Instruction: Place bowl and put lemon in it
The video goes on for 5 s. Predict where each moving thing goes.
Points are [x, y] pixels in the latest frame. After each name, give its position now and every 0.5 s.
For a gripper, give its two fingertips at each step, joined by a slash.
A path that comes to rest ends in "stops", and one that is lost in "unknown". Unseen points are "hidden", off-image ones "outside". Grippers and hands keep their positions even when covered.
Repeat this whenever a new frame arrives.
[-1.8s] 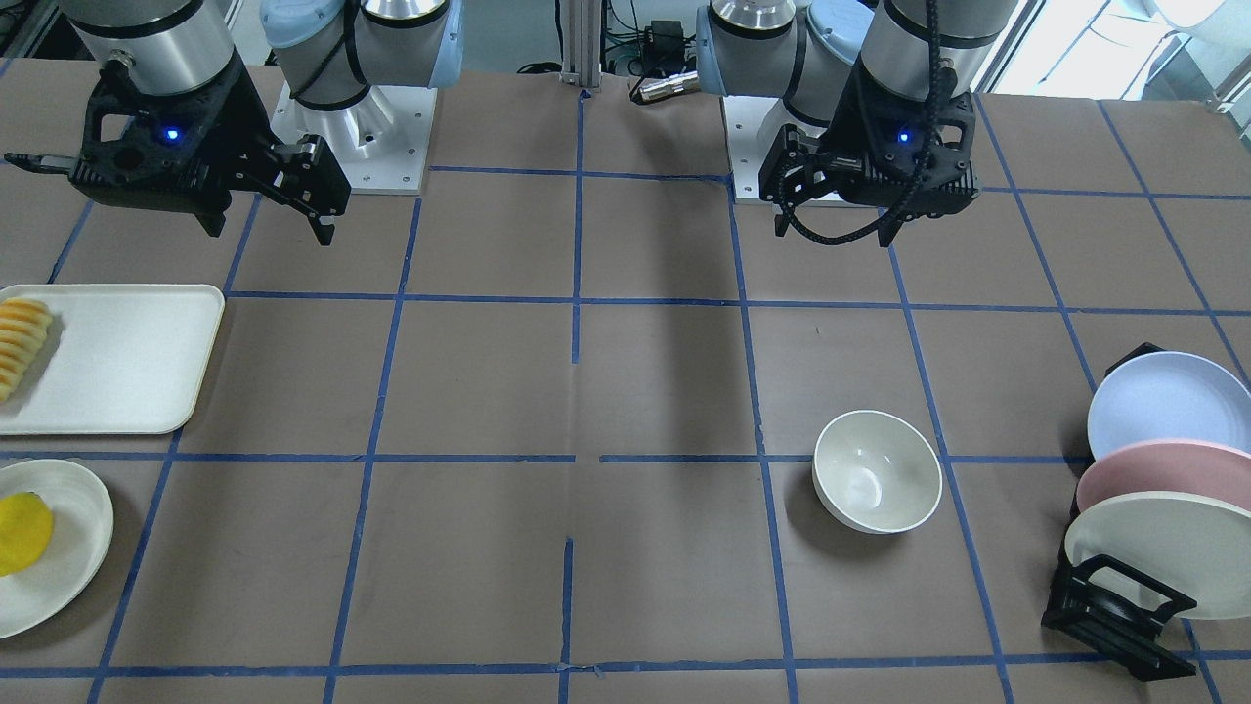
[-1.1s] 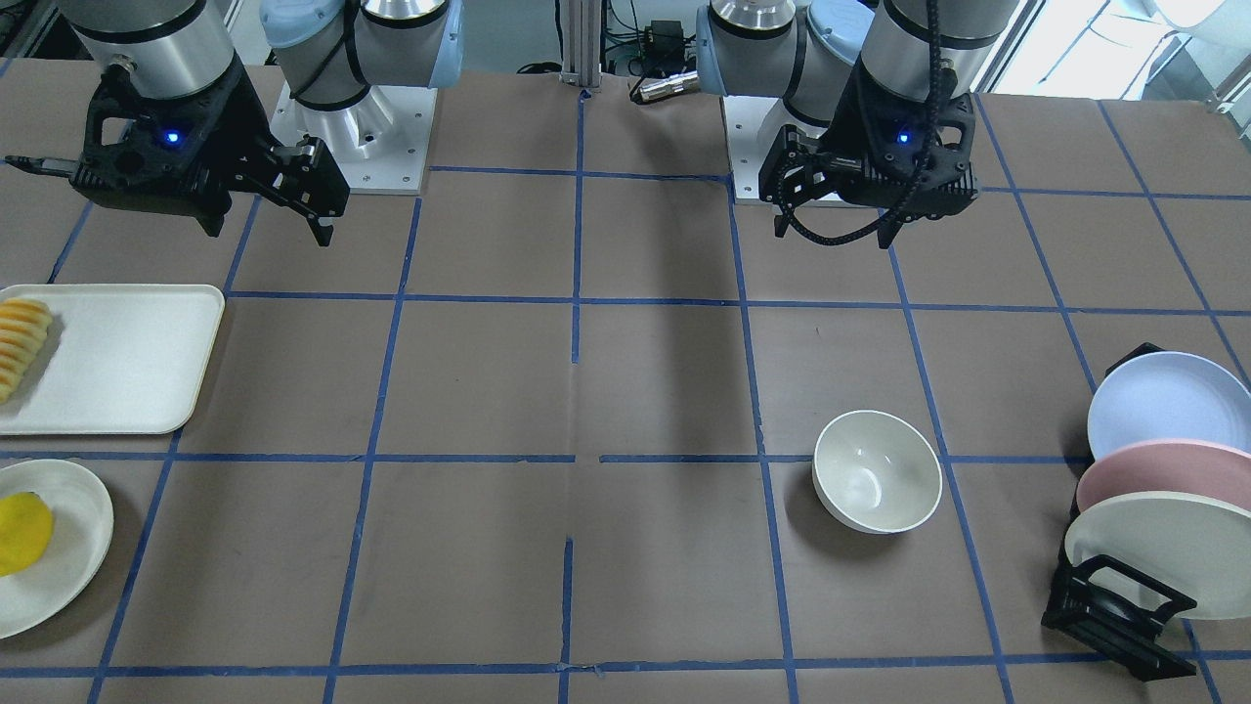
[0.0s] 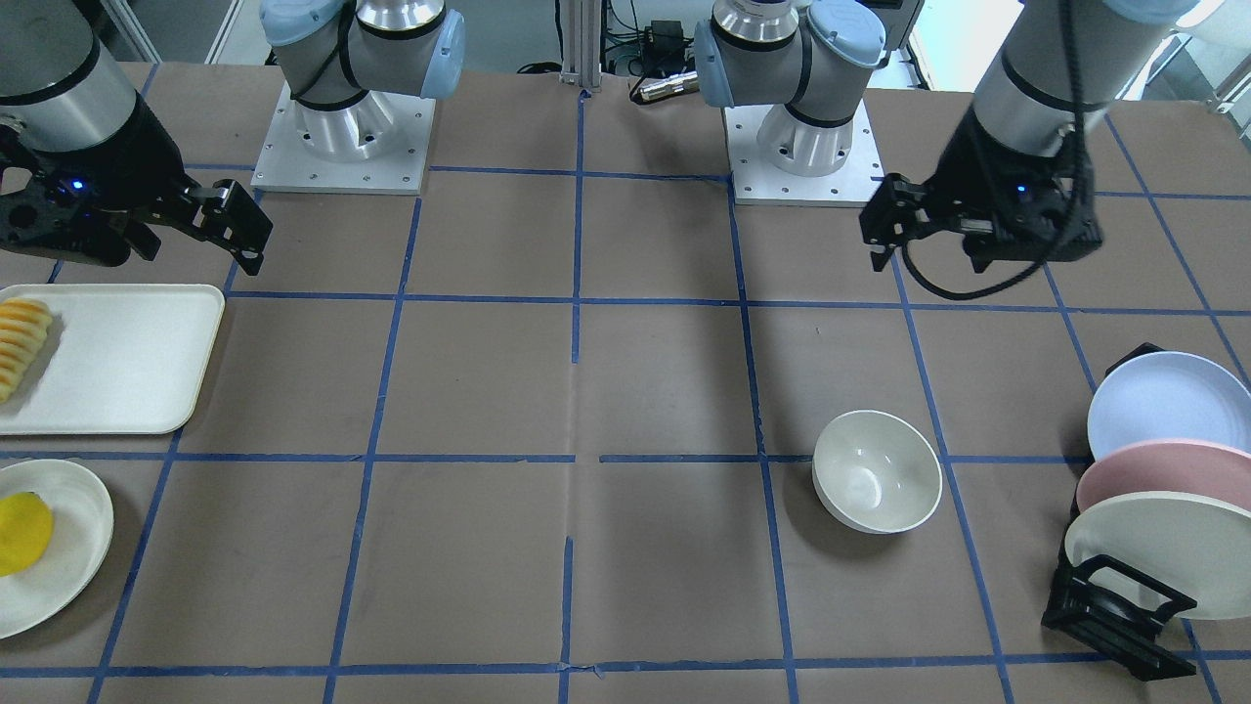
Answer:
white bowl: [876, 471] [876, 471] [876, 471] [876, 471] [874, 468] [872, 463] [872, 462] [850, 455] [815, 444] [754, 437] [658, 434]
yellow lemon: [16, 532] [16, 532] [16, 532] [16, 532] [16, 532] [16, 532] [16, 532] [12, 525] [6, 515] [14, 500] [41, 479]
robot's left gripper: [967, 266]/[876, 264] [1047, 341]/[965, 348] [999, 426]/[927, 431] [960, 453]/[895, 458] [939, 459]/[892, 462] [914, 462]/[914, 462] [915, 461]/[915, 461] [922, 460]/[922, 460] [903, 446]/[903, 446] [746, 432]/[746, 432] [618, 421]/[618, 421]
robot's right gripper: [254, 266]/[160, 252] [255, 266]/[160, 252] [209, 270]/[112, 263] [131, 310]/[32, 306] [27, 407]/outside [26, 491]/outside [43, 520]/outside [49, 529]/outside [30, 517]/outside [24, 463]/outside [60, 438]/outside

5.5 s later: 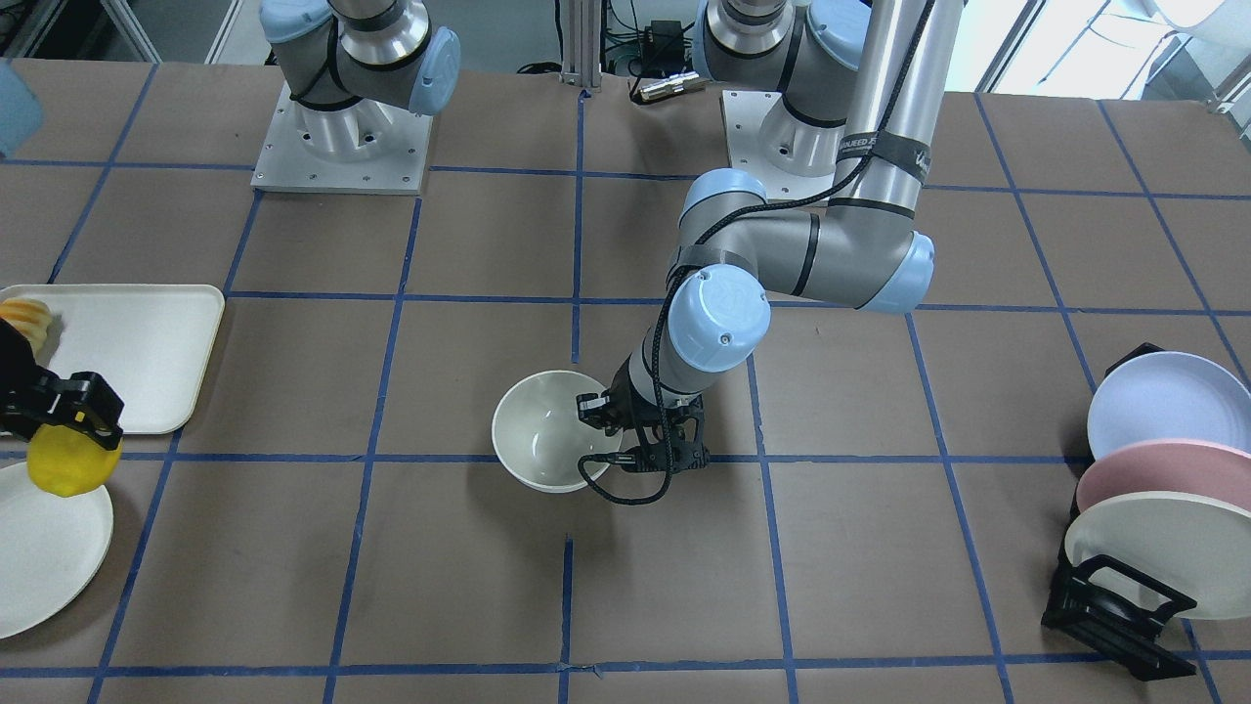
yellow lemon: [70, 458] [185, 458] [295, 455] [403, 451] [511, 447] [558, 445] [560, 444] [574, 445] [586, 446] [576, 446] [565, 446]
robot's left gripper: [623, 434]/[623, 434] [667, 427]/[607, 431] [699, 349]/[616, 351] [753, 247]/[662, 242] [874, 241]/[781, 233] [900, 232]/[808, 225] stops
robot's right gripper: [145, 439]/[80, 438] [267, 439]/[204, 436] [374, 432]/[315, 426] [494, 425]/[438, 421] [576, 426]/[524, 421] [585, 425]/[535, 420] [583, 425]/[535, 420] [584, 427]/[530, 421] [568, 420]/[492, 411] [447, 359]/[360, 346] [363, 269]/[268, 255]

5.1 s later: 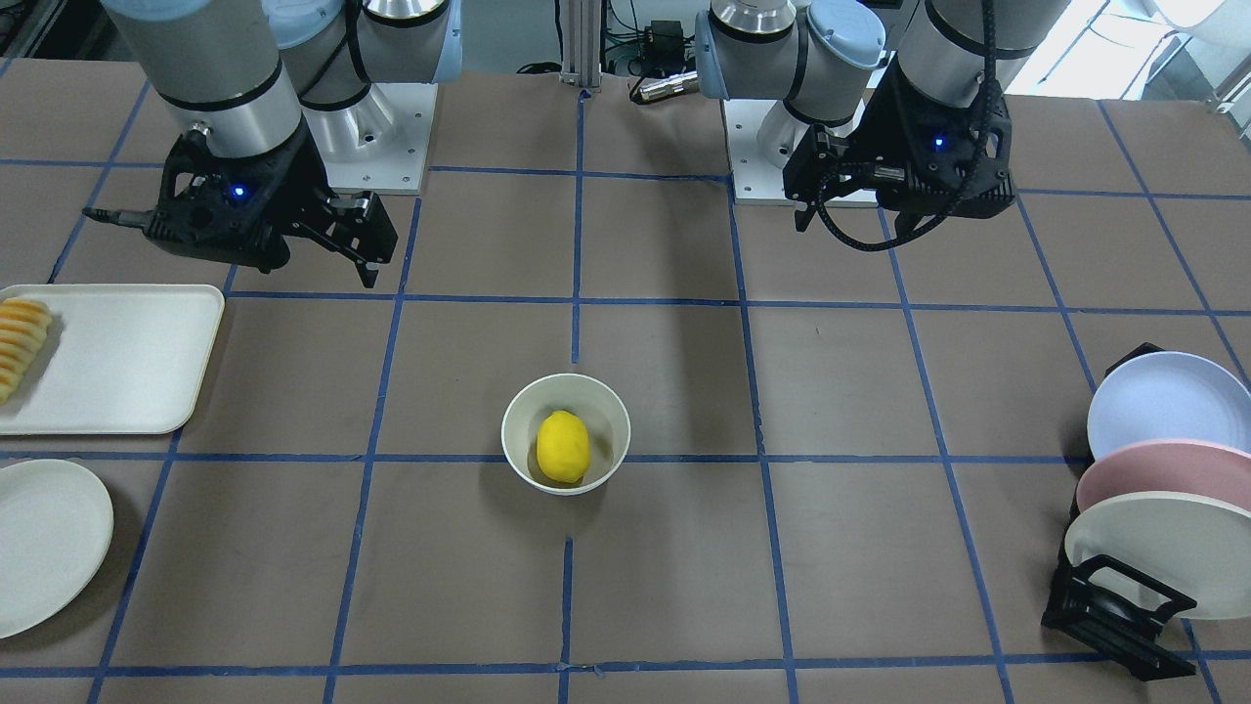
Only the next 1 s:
robot's right gripper: [358, 260]/[264, 247] [368, 248]/[274, 239] [331, 242]/[237, 231]

